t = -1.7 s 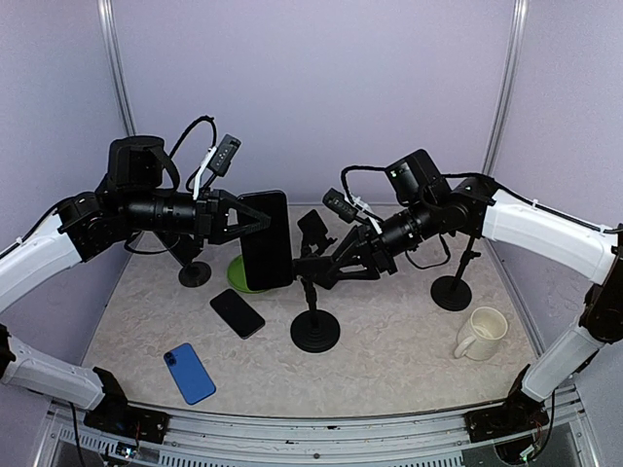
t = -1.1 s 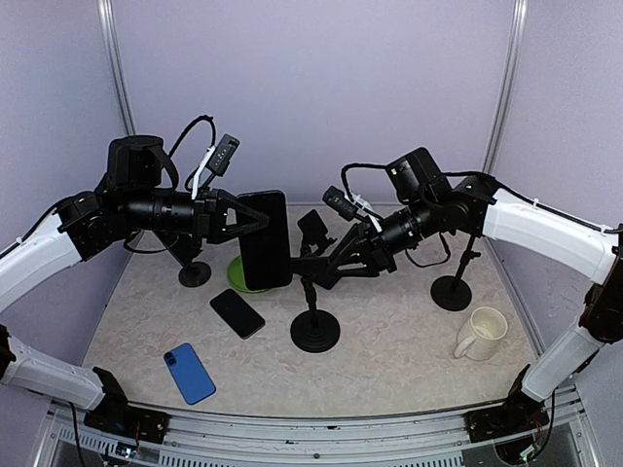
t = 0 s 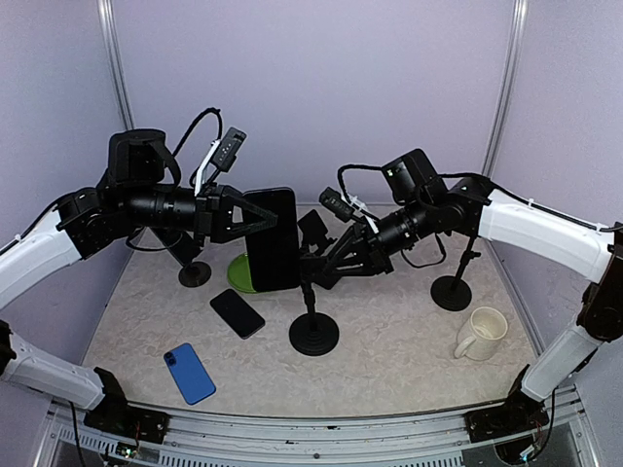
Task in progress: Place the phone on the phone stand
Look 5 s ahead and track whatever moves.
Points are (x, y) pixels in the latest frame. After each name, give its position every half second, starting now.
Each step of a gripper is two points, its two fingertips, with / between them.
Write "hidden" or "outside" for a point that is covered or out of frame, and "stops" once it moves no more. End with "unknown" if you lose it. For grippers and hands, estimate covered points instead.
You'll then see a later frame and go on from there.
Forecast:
black phone: (272, 239) (309, 254) (324, 263) (308, 268) (297, 271) (300, 274) (299, 275) (285, 275) (282, 272) (286, 270) (292, 275)
black round-base clamp stand: (312, 310) (307, 323) (304, 326) (303, 326) stops
robot's left gripper: (275, 218)/(275, 219) (316, 234)/(316, 235) (332, 243)/(332, 245) (310, 248)/(309, 250) (298, 251)/(297, 252) (306, 255)/(305, 256) (299, 254)/(298, 256) (280, 258)/(279, 259) (284, 253)/(284, 255) (287, 250)/(287, 251) (295, 258)/(295, 259)
robot's right gripper: (324, 272)/(325, 267) (320, 284)/(319, 278) (318, 286)/(316, 280) (317, 284)/(316, 278) (316, 282)/(314, 276) (315, 281)/(314, 275) (315, 278)/(314, 273) (309, 281)/(309, 275) (309, 280)/(308, 274) (313, 291)/(312, 275) (316, 290)/(317, 274)

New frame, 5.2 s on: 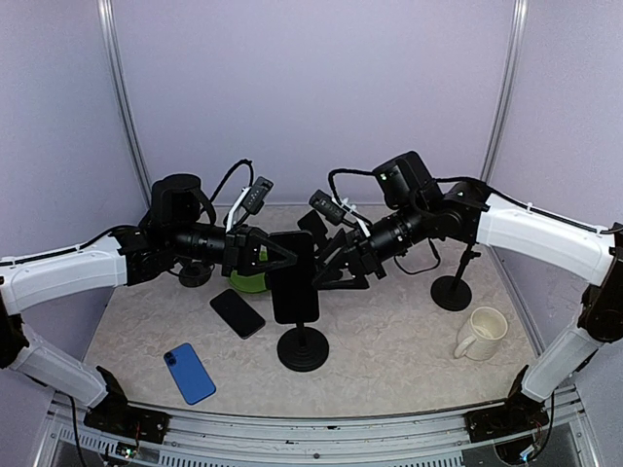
black phone: (294, 277) (294, 277) (295, 271) (318, 228) (359, 174) (386, 167) (387, 175) stops
black round-base clamp stand: (300, 325) (300, 325) (304, 319) (329, 282) (364, 228) (394, 216) (390, 222) stops
robot's left gripper: (296, 258)/(296, 259) (297, 258)/(296, 259) (296, 249)/(300, 260) (250, 195)/(265, 207) (243, 199)/(266, 197) (245, 202)/(268, 196) (262, 225)/(285, 220) (259, 219)/(278, 219) (261, 226)/(283, 223) (210, 204)/(247, 200) (171, 240)/(204, 232)
robot's right gripper: (314, 285)/(315, 269) (311, 281)/(312, 270) (308, 276)/(309, 272) (328, 234)/(331, 231) (371, 174)/(375, 173) (397, 168)/(401, 167) (396, 176)/(400, 176) (393, 168)/(403, 168) (398, 143)/(417, 146) (359, 154)/(379, 147) (324, 265)/(340, 247)

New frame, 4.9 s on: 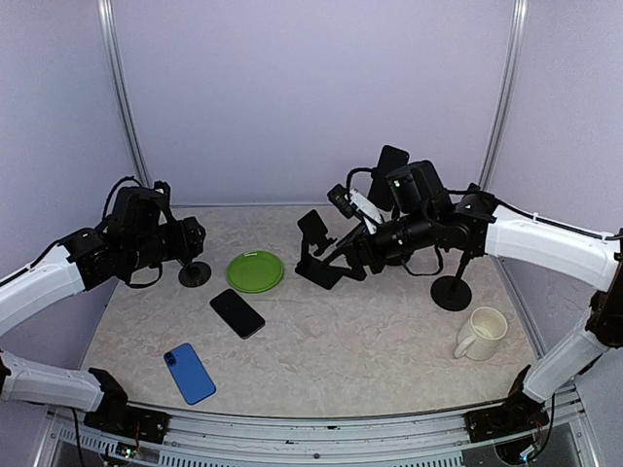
black phone: (237, 313) (237, 313) (237, 313) (237, 313) (237, 313) (252, 323) (309, 359) (322, 369) (321, 367) (315, 354) (306, 315)
robot's left gripper: (171, 240)/(204, 232) (169, 293)/(206, 275) (160, 287)/(194, 266) (154, 290)/(190, 273) (151, 294)/(186, 277) (156, 300)/(191, 283) (174, 301)/(208, 284) (194, 294)/(228, 277) (197, 291)/(232, 276) (223, 288)/(253, 274) (259, 284)/(276, 273)
robot's right gripper: (324, 265)/(340, 247) (274, 313)/(297, 291) (236, 314)/(264, 293) (238, 334)/(268, 314) (238, 336)/(265, 316) (256, 342)/(276, 325) (327, 383)/(342, 360) (334, 395)/(355, 360) (331, 387)/(347, 363) (323, 373)/(339, 348) (312, 340)/(332, 316)

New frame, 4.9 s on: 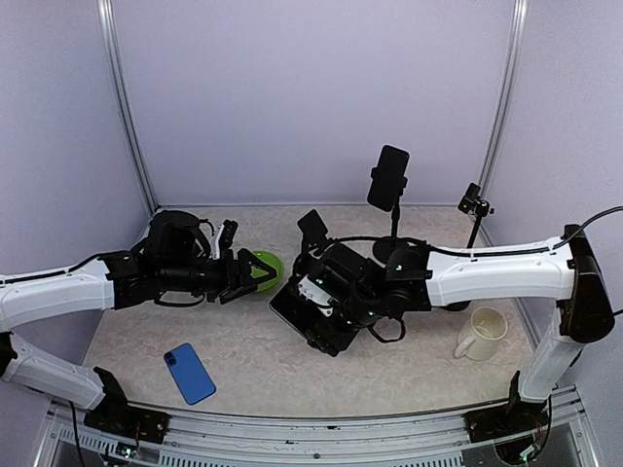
black phone: (306, 316) (309, 303) (310, 300) (321, 254) (329, 216) (322, 211) (322, 218) (322, 217) (315, 214) (309, 209) (306, 208)
robot's left gripper: (257, 286)/(275, 274) (274, 289)/(285, 282) (288, 289)/(290, 288) (300, 245)/(302, 245) (316, 205)/(318, 206) (314, 202)/(316, 202) (313, 208)/(315, 208) (311, 207)/(313, 207) (302, 202)/(304, 203) (300, 199)/(301, 200) (291, 196)/(292, 197)
robot's right gripper: (311, 342)/(331, 318) (311, 327)/(332, 304) (309, 325)/(332, 302) (341, 323)/(373, 294) (355, 343)/(384, 320) (350, 356)/(377, 333) (348, 364)/(374, 341) (348, 365)/(374, 342) (344, 366)/(370, 342) stops

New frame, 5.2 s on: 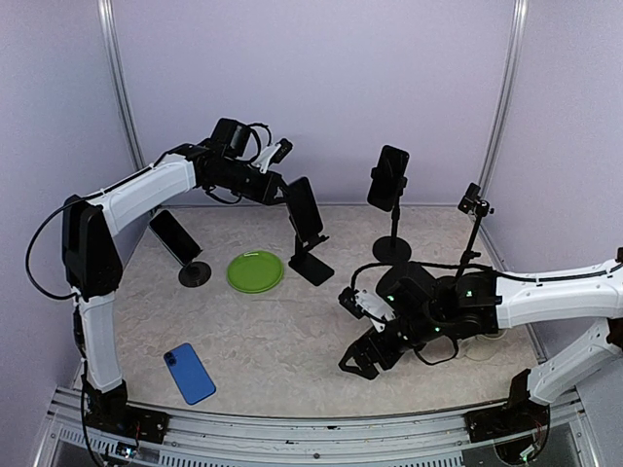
robot's left gripper: (292, 198)/(293, 199) (295, 206)/(296, 206) (289, 203)/(295, 205) (286, 198)/(297, 200) (282, 193)/(298, 195) (285, 177)/(306, 183) (328, 220)/(351, 231) (331, 235)/(354, 246) (326, 237)/(348, 248) (328, 237)/(350, 248) (331, 240)/(353, 251)
robot's right gripper: (341, 365)/(367, 342) (342, 364)/(367, 342) (342, 365)/(367, 343) (342, 367)/(368, 345) (345, 367)/(371, 344) (370, 274)/(401, 261) (455, 189)/(492, 198) (461, 191)/(503, 201) (457, 196)/(492, 204) (470, 200)/(498, 208) (460, 200)/(488, 209)

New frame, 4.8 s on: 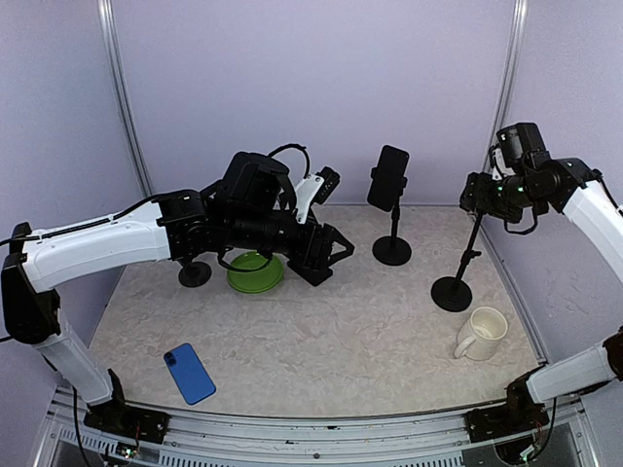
tall black round-base clamp stand: (464, 255) (464, 253) (467, 254) (468, 255) (468, 254) (462, 254) (428, 259) (374, 273) (337, 270) (331, 280) (331, 280)
robot's left gripper: (331, 240)/(353, 251) (331, 241)/(353, 252) (335, 244)/(357, 255) (335, 243)/(357, 255) (335, 243)/(357, 255) (335, 243)/(357, 255) (331, 242)/(353, 254) (298, 236)/(321, 246) (246, 255)/(270, 258) (233, 264)/(259, 263) (194, 306)/(232, 297)
robot's right gripper: (463, 199)/(492, 208) (461, 200)/(485, 207) (474, 202)/(487, 205) (473, 203)/(483, 206) (469, 203)/(485, 207) (471, 205)/(480, 207) (447, 209)/(454, 209) (391, 227)/(395, 224) (356, 229)/(358, 224) (346, 244)/(349, 230) (360, 246)/(371, 221)

